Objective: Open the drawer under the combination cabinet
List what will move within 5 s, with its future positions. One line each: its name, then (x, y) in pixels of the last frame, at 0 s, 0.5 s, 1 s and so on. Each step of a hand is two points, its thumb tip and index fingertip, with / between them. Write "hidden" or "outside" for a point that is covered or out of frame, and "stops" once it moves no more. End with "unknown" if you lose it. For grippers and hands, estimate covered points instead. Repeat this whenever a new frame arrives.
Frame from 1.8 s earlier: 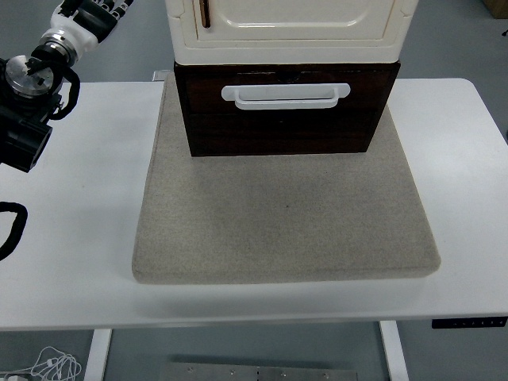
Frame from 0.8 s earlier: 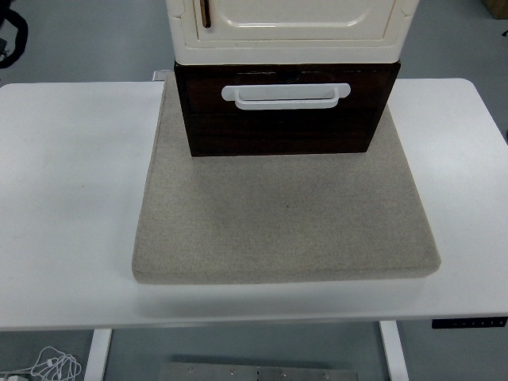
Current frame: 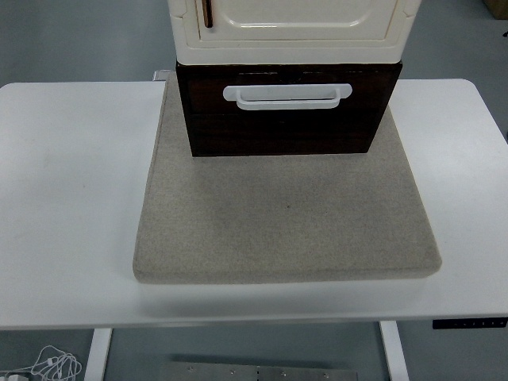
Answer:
black and white robot hand: outside outside outside (286, 129)/(347, 58) (278, 138)/(326, 74) (274, 137)/(309, 81) (278, 136)/(308, 82) (281, 140)/(310, 87) (283, 149)/(311, 97) (283, 153)/(312, 102) (282, 157)/(315, 108)

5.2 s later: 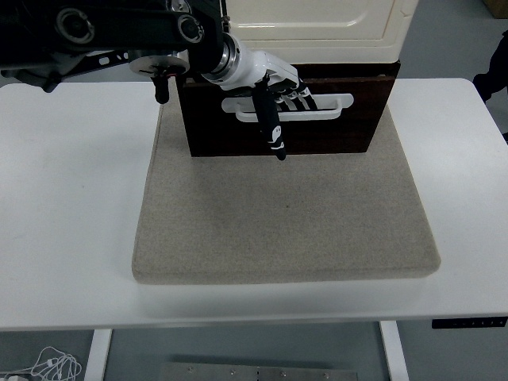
dark wooden drawer with white handle: (287, 96) (288, 99) (289, 103) (290, 108) (290, 112) stops
black and white robot hand: (282, 159)/(316, 110) (282, 162)/(319, 115) (280, 170)/(321, 123) (278, 179)/(323, 135) (276, 185)/(325, 142) (302, 164)/(360, 114) outside outside outside outside outside

